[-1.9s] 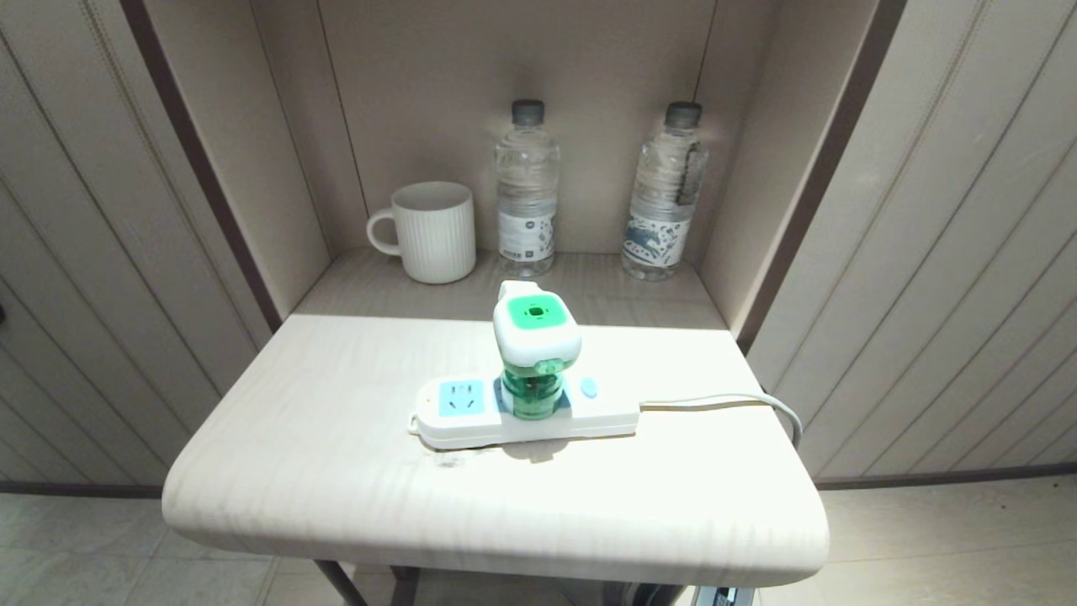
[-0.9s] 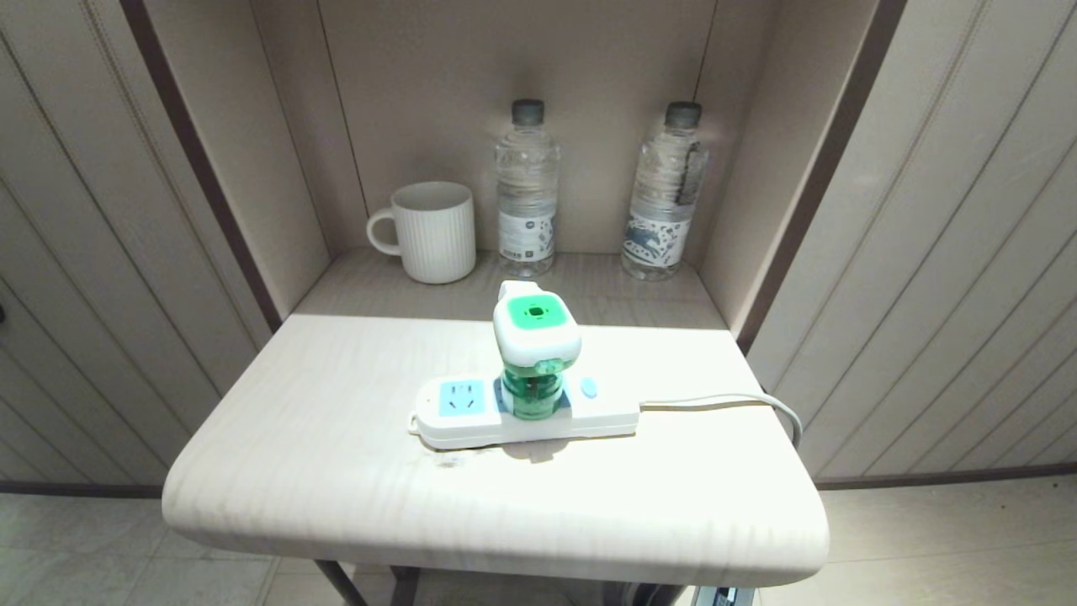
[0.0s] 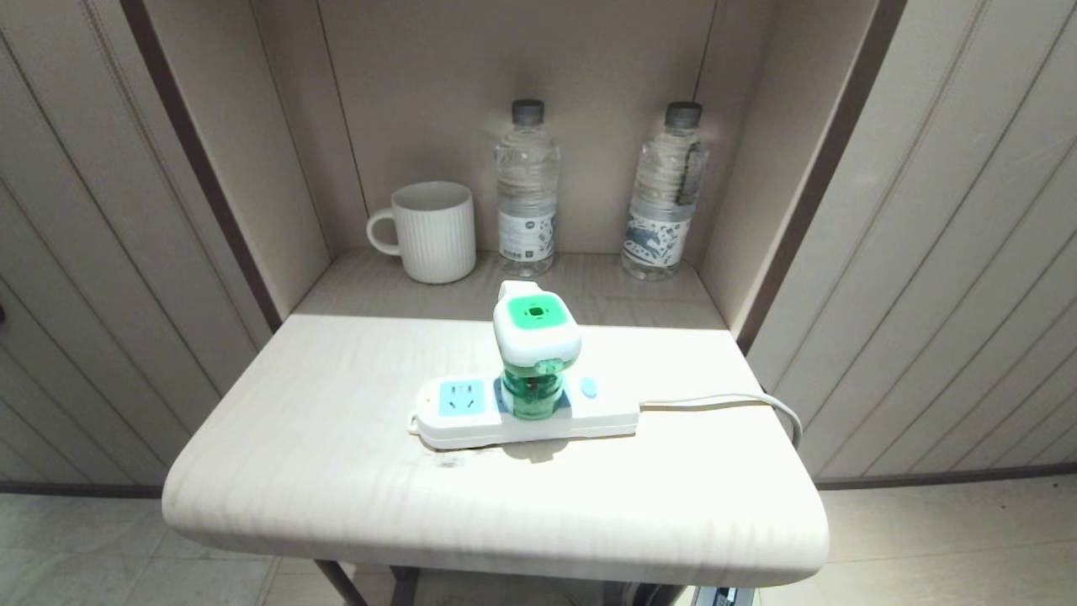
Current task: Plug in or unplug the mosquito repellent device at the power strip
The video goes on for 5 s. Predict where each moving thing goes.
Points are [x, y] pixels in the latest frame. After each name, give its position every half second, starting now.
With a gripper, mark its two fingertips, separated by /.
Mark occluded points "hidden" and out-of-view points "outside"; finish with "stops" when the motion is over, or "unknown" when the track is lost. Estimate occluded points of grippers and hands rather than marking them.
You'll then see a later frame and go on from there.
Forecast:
robot's right gripper: outside outside outside outside outside outside outside outside [789, 272]/[792, 271] [679, 250]/[684, 249] [570, 255]/[653, 243]

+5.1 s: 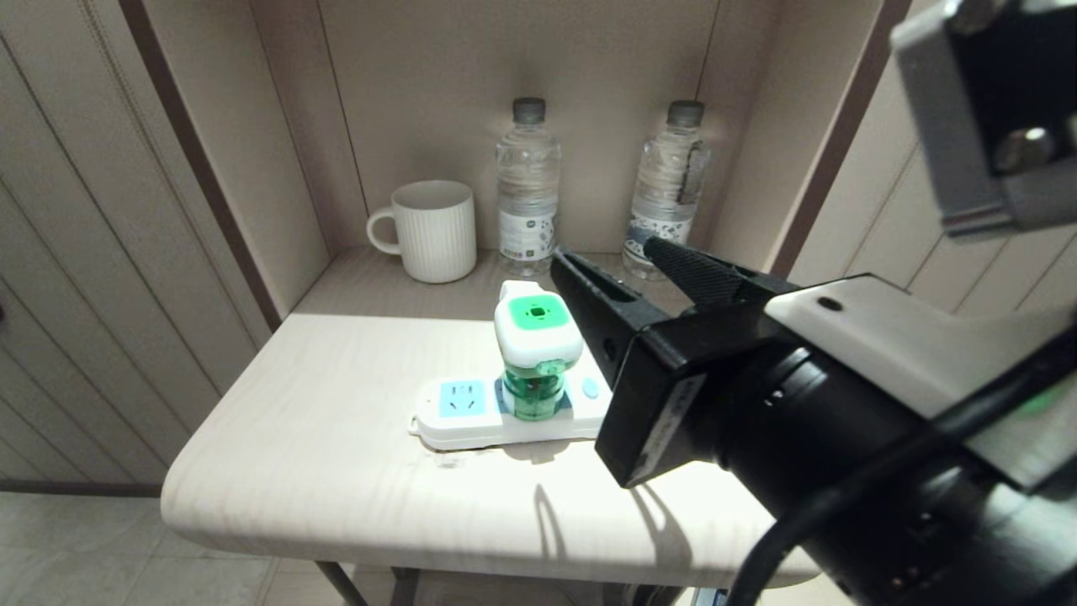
robot's right gripper: [554, 262]/[649, 248] [475, 295]/[621, 268] [445, 306]/[599, 276] [438, 287]/[599, 259] [451, 301]/[606, 269] [445, 314]/[596, 282] [447, 323]/[595, 289] [455, 325]/[598, 294] [450, 339]/[590, 305] [451, 331]/[591, 301] [453, 322]/[591, 297]

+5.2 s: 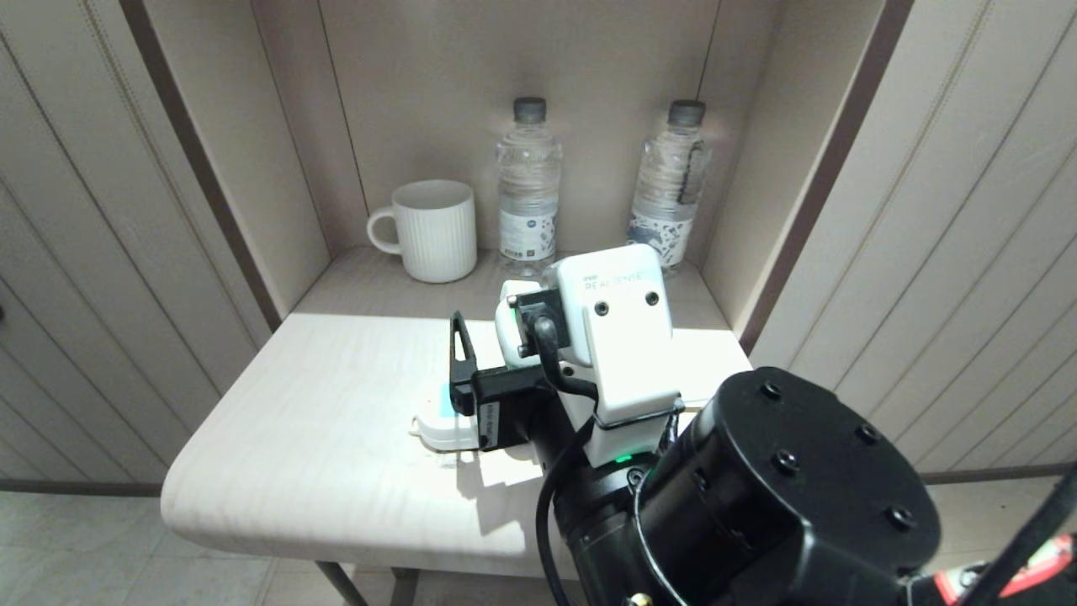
white and green mosquito repellent device: [537, 348] [537, 348] [537, 348] [537, 348] [537, 348] [540, 341] [554, 305] [686, 271] [819, 238] [910, 239] [919, 309]
robot's right gripper: [453, 320]/[590, 296] [451, 319]/[587, 295] [452, 312]/[588, 289] [451, 310]/[587, 288] [471, 313]/[566, 296] [484, 310]/[556, 297] [501, 274]/[576, 262] [595, 198]/[678, 180] [745, 150]/[835, 130] [792, 277]/[861, 252] [812, 360]/[876, 324]

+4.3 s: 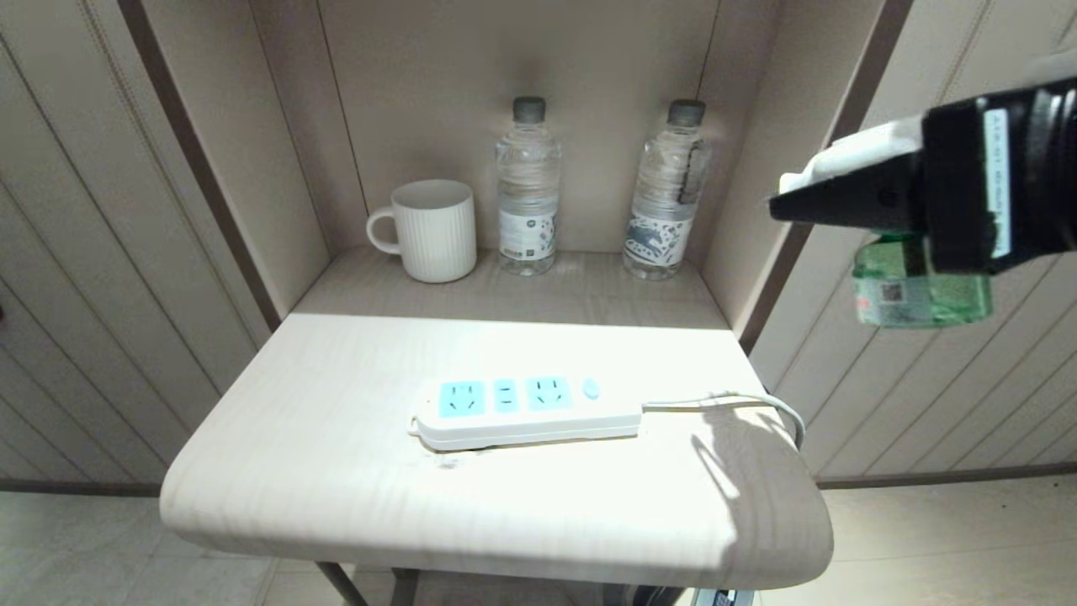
white and green mosquito repellent device: [907, 215] [916, 286] [925, 356] [935, 389] [945, 398] [947, 405] [922, 402] [905, 409] [891, 415] [869, 433] [843, 460]
robot's right gripper: [775, 205]/[852, 185] [817, 355]/[882, 319] [803, 378]/[865, 341] [797, 415]/[855, 373] [817, 407]/[875, 364] [820, 412]/[878, 368] [798, 407]/[856, 366] [787, 415]/[845, 374] [774, 420]/[832, 380] [760, 421]/[818, 382] [742, 466]/[798, 424]

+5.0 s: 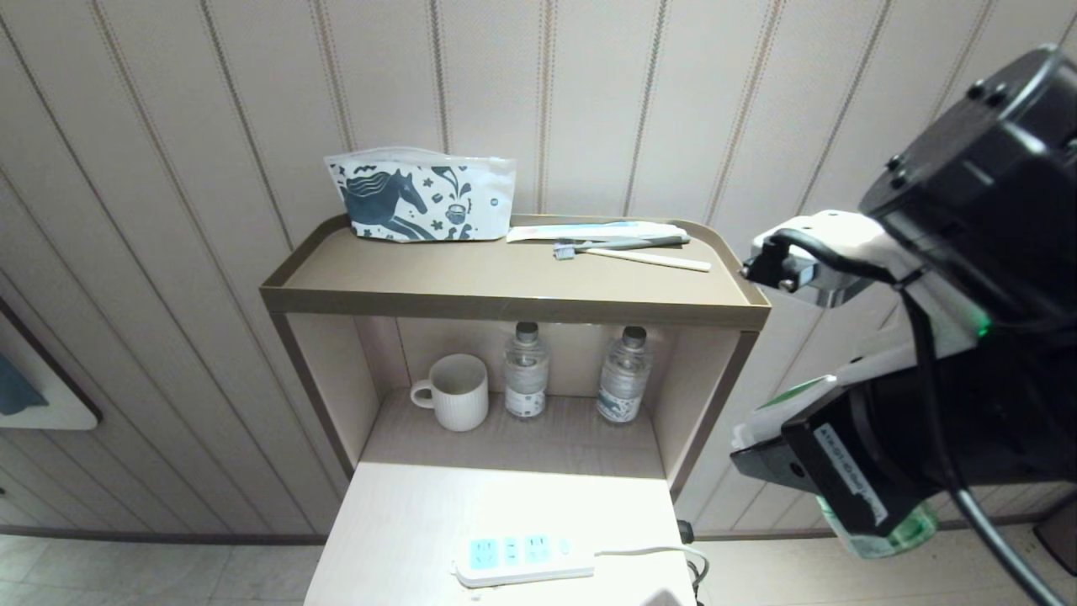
white and green mosquito repellent device: [843, 460] [802, 476] [762, 493] [719, 507] [657, 494] [628, 502] [614, 508] [600, 514] [584, 521] [568, 528] [551, 536]
robot's right gripper: [742, 466]/[798, 424] [764, 549]/[815, 501] [735, 555]/[784, 506] [652, 502]/[702, 468] [597, 481]/[646, 449] [579, 509]/[628, 477] [552, 546]/[599, 512] [575, 566]/[600, 512] [559, 557]/[574, 503] [552, 571]/[559, 515] [533, 583]/[536, 525]

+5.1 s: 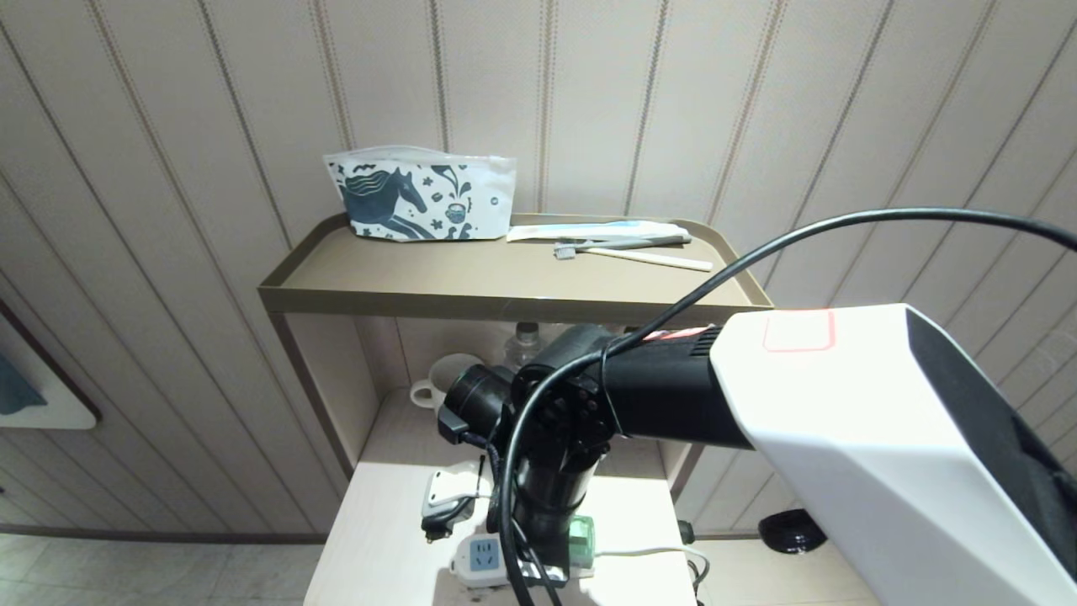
white and green mosquito repellent device: [549, 537] [547, 528] [546, 519] [545, 510] [536, 515] [534, 517] [538, 512] [545, 502] [548, 507] [546, 513] [540, 520]
robot's right gripper: [527, 583]/[529, 525] [521, 583]/[520, 528] [530, 565]/[523, 513] [531, 557]/[520, 508] [523, 559]/[513, 511] [520, 560]/[509, 512] [523, 556]/[513, 508] [529, 541]/[519, 493] [536, 551]/[524, 503] [533, 560]/[521, 511] [527, 568]/[515, 518]

